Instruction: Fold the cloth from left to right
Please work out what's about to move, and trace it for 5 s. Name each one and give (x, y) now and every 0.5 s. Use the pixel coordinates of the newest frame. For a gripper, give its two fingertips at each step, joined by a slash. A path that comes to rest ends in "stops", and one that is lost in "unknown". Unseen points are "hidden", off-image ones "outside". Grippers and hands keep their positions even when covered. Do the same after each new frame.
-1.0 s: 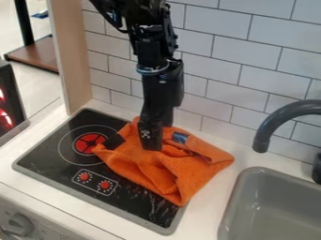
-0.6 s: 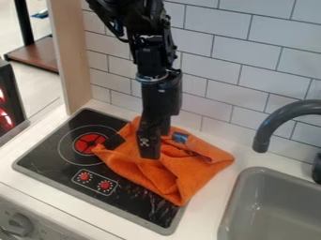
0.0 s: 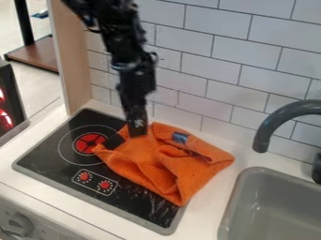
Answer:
orange cloth: (166, 158) (166, 158) (166, 158) (165, 157) (164, 155) (153, 152) (122, 142) (130, 142) (143, 151) (147, 154) (150, 156)
black robot gripper: (139, 136)/(129, 118) (120, 131)/(93, 113) (115, 139)/(87, 124) (116, 145)/(93, 132) (113, 144)/(106, 142) (101, 141)/(96, 139) (74, 124)/(70, 123) (109, 112)/(104, 112) (145, 134)/(141, 134) (154, 152)/(149, 152) (162, 169)/(157, 170)

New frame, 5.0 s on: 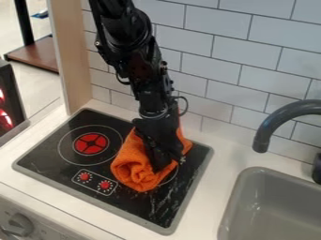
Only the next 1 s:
black robot gripper: (162, 169)/(157, 170) (169, 161)/(149, 153) (169, 135)/(140, 118)

